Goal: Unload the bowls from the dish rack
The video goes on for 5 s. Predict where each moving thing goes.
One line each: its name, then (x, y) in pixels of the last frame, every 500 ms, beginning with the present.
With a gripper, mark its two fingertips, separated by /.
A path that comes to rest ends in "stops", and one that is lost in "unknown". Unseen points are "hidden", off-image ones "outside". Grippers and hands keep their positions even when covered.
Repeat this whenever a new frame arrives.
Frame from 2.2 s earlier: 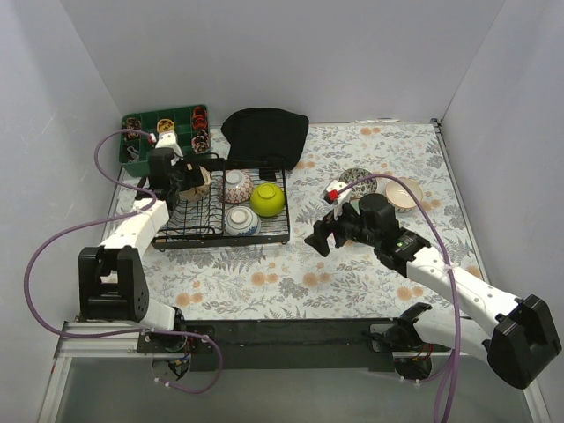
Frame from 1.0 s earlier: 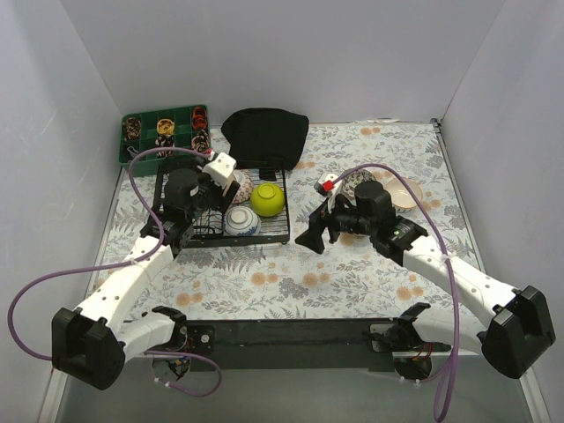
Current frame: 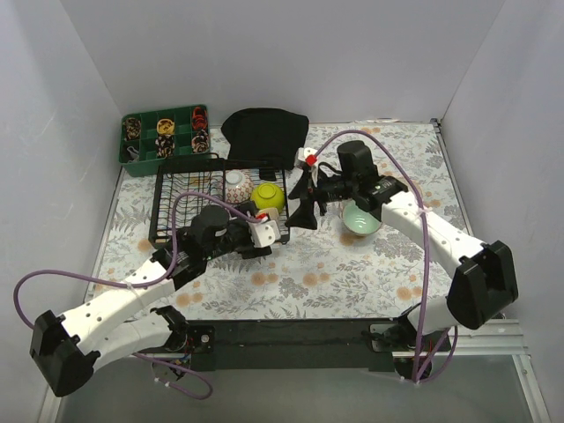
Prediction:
beige bowl: (267, 221) (278, 233) (281, 233) (295, 223) (340, 204) (391, 221) (407, 229) (407, 228) (406, 228) (406, 228) hidden
robot's left gripper: (260, 211)/(268, 236) (273, 223)/(278, 250) (277, 231)/(279, 246) (271, 212)/(283, 246) (245, 187)/(269, 215) (220, 180)/(252, 196) (211, 176)/(244, 186) (214, 179)/(247, 189) (232, 183)/(262, 192) (248, 186)/(277, 188) (255, 189)/(278, 192)
robot's right gripper: (284, 223)/(287, 198) (280, 242)/(273, 221) (281, 252)/(280, 250) (293, 245)/(293, 243) (346, 209)/(348, 207) (397, 222)/(400, 222) (396, 223)/(399, 224) (386, 208)/(408, 212) (365, 196)/(390, 195) (345, 218)/(368, 212) (340, 220)/(361, 211)

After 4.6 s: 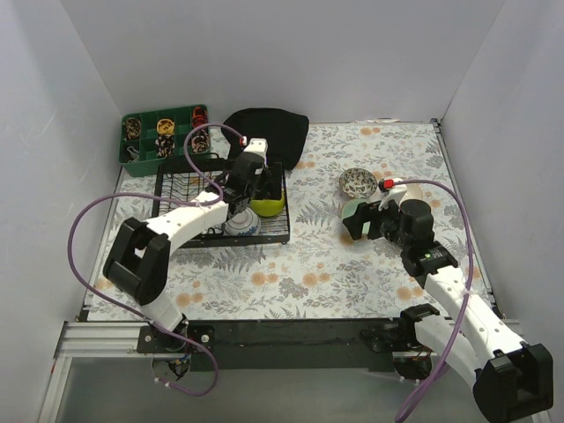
robot's left gripper: (250, 185)/(279, 188) (256, 189)/(277, 191) (258, 188)/(274, 190) (253, 186)/(276, 197) (261, 190)/(279, 213) (261, 191)/(277, 216) (260, 190)/(278, 213) (260, 192)/(278, 215) stops
robot's right gripper: (344, 219)/(367, 212) (339, 220)/(361, 211) (333, 225)/(351, 214) (328, 229)/(345, 216) stops

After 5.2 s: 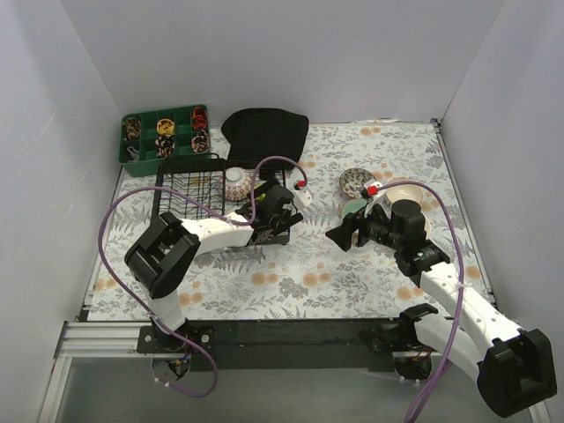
lime green bowl: (267, 199) (267, 198) (265, 195) (267, 197) (268, 197) (268, 197) (268, 197) (267, 197) (265, 196) (265, 191) (274, 186)
robot's left gripper: (261, 194)/(277, 218) (260, 191)/(278, 212) (264, 193)/(274, 203) (266, 195)/(267, 196) (255, 187)/(272, 196) (249, 174)/(276, 180) (254, 185)/(276, 189) (259, 185)/(274, 186) (253, 185)/(269, 187) (254, 182)/(269, 183) (259, 175)/(274, 175)
robot's right gripper: (326, 231)/(343, 219) (326, 232)/(343, 220) (326, 233)/(343, 220) (326, 233)/(343, 220) (326, 233)/(342, 221) (325, 234)/(341, 222) (325, 234)/(341, 222) (323, 236)/(338, 224) (313, 230)/(326, 219) (300, 215)/(311, 208) (288, 202)/(294, 200)

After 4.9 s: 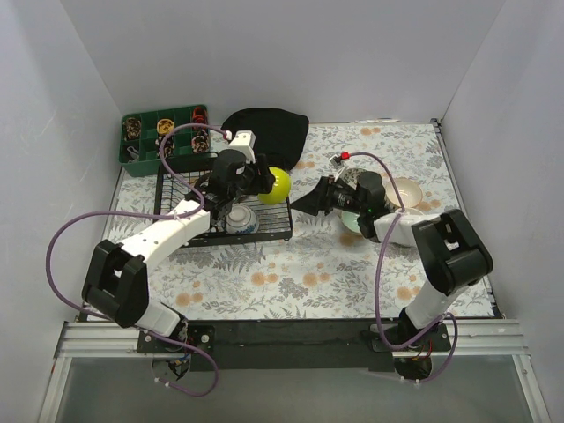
lime green bowl: (273, 186) (282, 189) (290, 197) (311, 190) (351, 219) (371, 259) stops
blue and white bowl: (241, 219) (241, 219) (241, 219) (241, 219) (241, 219) (241, 219) (241, 219) (241, 219) (241, 219) (251, 214) (258, 208)
robot's left gripper: (258, 177)/(273, 177) (266, 179)/(280, 179) (271, 176)/(275, 176) (235, 159)/(263, 162) (213, 159)/(247, 163) (211, 160)/(246, 164) (213, 161)/(248, 166) (228, 181)/(260, 185) (239, 215)/(265, 217) (250, 201)/(273, 202) (260, 187)/(284, 190)
robot's right gripper: (290, 204)/(298, 201) (284, 189)/(286, 189) (285, 195)/(285, 196) (304, 197)/(304, 196) (333, 221)/(335, 220) (352, 269)/(354, 268) (355, 273)/(363, 270) (337, 254)/(357, 247) (331, 257)/(350, 248) (334, 258)/(352, 248) (336, 255)/(354, 245)

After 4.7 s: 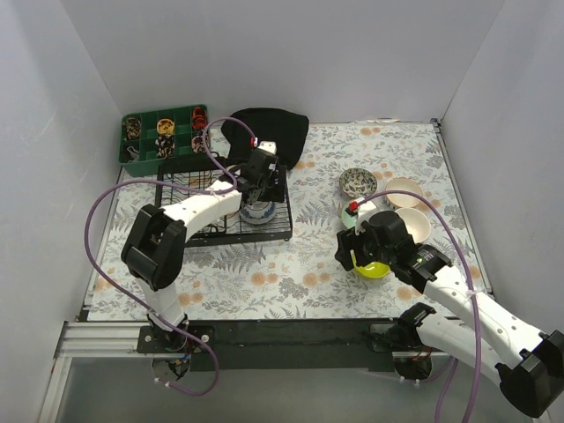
blue and white bowl: (257, 209) (259, 207) (260, 206) hidden hidden (267, 196) (267, 196) hidden hidden hidden hidden
robot's left gripper: (256, 192)/(279, 194) (253, 184)/(280, 192) (254, 191)/(275, 213) (260, 195)/(277, 219) (257, 192)/(274, 216) (260, 197)/(268, 210) (259, 194)/(270, 209) (258, 194)/(277, 213) stops
robot's right gripper: (335, 256)/(354, 245) (336, 254)/(354, 244) (336, 257)/(354, 246) (335, 258)/(353, 248) (335, 260)/(352, 249) (334, 260)/(351, 249) (333, 260)/(350, 249) (332, 262)/(349, 251) (328, 259)/(344, 247) (318, 252)/(332, 239) (315, 247)/(330, 234)

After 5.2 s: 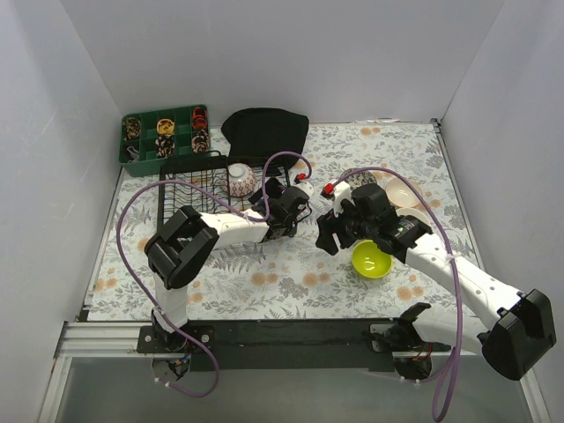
blue and white bowl: hidden hidden hidden (267, 203) (267, 202) (267, 202) (266, 202) (263, 204) (258, 202) (260, 190) (263, 189)
robot's left gripper: (255, 193)/(275, 210) (252, 187)/(271, 204) (249, 179)/(269, 196) (245, 182)/(273, 193) (243, 186)/(273, 185) (251, 188)/(275, 189) (257, 190)/(275, 191) (255, 192)/(270, 193) (248, 190)/(263, 190) (248, 180)/(263, 177) (249, 186)/(262, 181)
robot's right gripper: (316, 243)/(331, 230) (317, 242)/(331, 229) (316, 242)/(331, 229) (315, 242)/(330, 229) (315, 244)/(330, 230) (313, 244)/(327, 231) (303, 232)/(318, 221) (292, 208)/(307, 202) (282, 209)/(293, 207) (274, 205)/(282, 205) (268, 198)/(272, 198)

